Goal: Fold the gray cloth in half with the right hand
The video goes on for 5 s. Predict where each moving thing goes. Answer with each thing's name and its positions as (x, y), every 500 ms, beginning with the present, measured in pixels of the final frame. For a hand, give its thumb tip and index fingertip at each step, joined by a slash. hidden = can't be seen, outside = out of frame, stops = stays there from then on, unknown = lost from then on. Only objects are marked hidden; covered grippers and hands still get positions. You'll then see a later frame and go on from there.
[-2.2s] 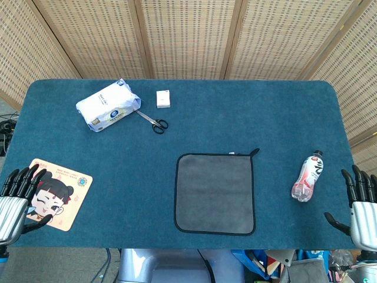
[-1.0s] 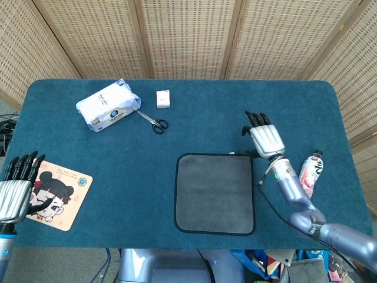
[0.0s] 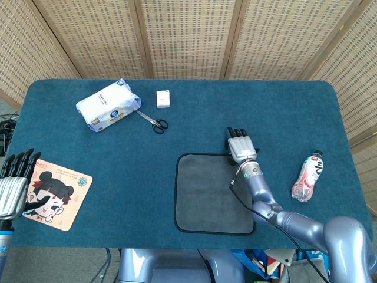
gray cloth with green underside: (215, 194) (215, 194) (215, 194) (215, 194) (214, 197) (214, 202) (215, 207) (215, 210) (216, 211) stops
left robot hand: (50, 196)/(41, 152) (50, 196)/(41, 153) (50, 196)/(40, 153) (50, 196)/(41, 153) (52, 199)/(44, 154) (54, 201)/(47, 157) (55, 203)/(48, 158) stops
right robot hand: (229, 157)/(226, 149) (229, 157)/(227, 152) (227, 158)/(225, 153) (226, 161)/(223, 156) (225, 172)/(223, 165) (228, 185)/(225, 177) (232, 197)/(228, 189) (235, 208)/(231, 200) (235, 216)/(230, 208) (233, 221)/(228, 214) (233, 226)/(228, 220)

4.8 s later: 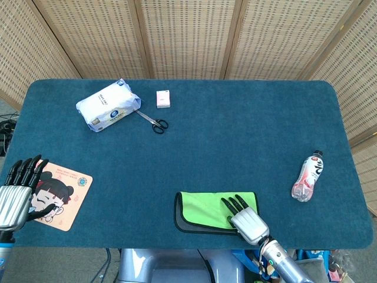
right robot hand: (233, 225)/(229, 218) (227, 226)/(222, 219) (213, 222)/(206, 215) (202, 220)/(194, 213) (195, 220)/(188, 213) (193, 221)/(186, 214) (192, 222)/(185, 215) (193, 222)/(187, 215) (193, 222)/(188, 216) (192, 224)/(187, 219) (188, 227)/(183, 221)

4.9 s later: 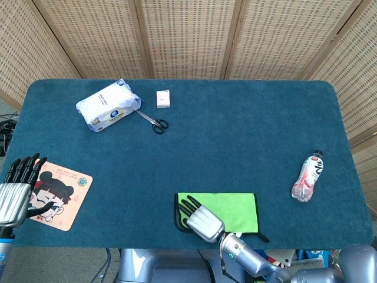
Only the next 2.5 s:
right robot hand: (188, 227)/(184, 221) (187, 229)/(182, 223) (186, 232)/(181, 226) (188, 229)/(176, 218) (209, 215)/(190, 195) (239, 198)/(216, 168)

